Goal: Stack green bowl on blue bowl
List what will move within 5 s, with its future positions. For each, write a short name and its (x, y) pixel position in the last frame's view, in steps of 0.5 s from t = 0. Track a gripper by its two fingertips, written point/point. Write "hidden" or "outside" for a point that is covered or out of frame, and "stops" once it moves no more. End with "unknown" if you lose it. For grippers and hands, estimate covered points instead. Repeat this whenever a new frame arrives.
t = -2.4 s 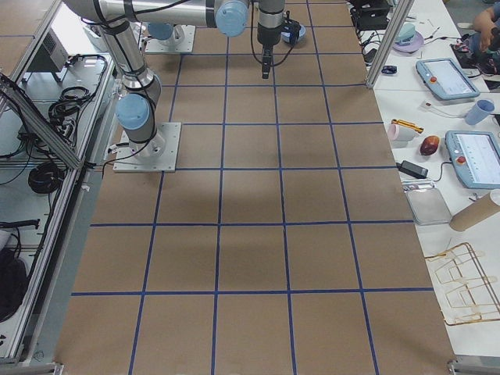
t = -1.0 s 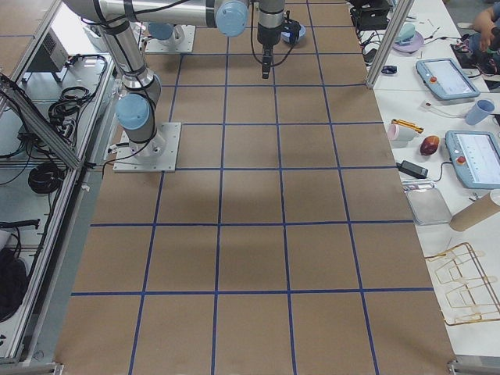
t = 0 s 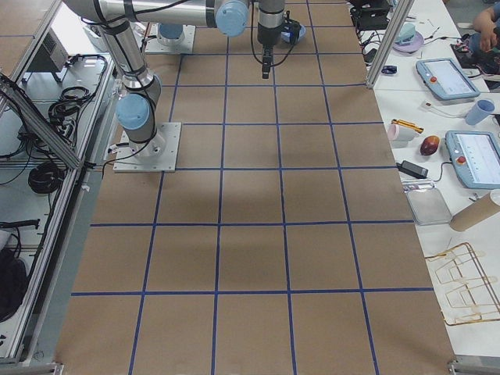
robot's left gripper: outside outside outside outside outside outside/(256, 2) outside/(256, 4) (256, 1)/(256, 5) (255, 4)/(255, 5) (255, 2)/(255, 3) outside

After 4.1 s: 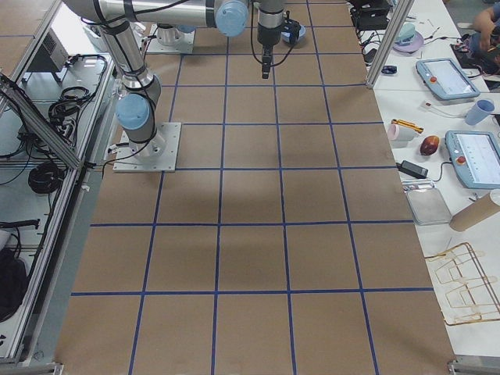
green bowl: hidden hidden hidden hidden hidden (292, 4) (297, 11) (297, 17) (295, 23) stops
robot's left gripper: (255, 4)/(255, 5) (255, 0)/(255, 1) outside outside (273, 2)/(273, 3) (282, 10)/(283, 10) (287, 14)/(287, 15) (287, 16)/(288, 17) (286, 18)/(287, 18) (284, 13)/(289, 15) (284, 3)/(288, 7)

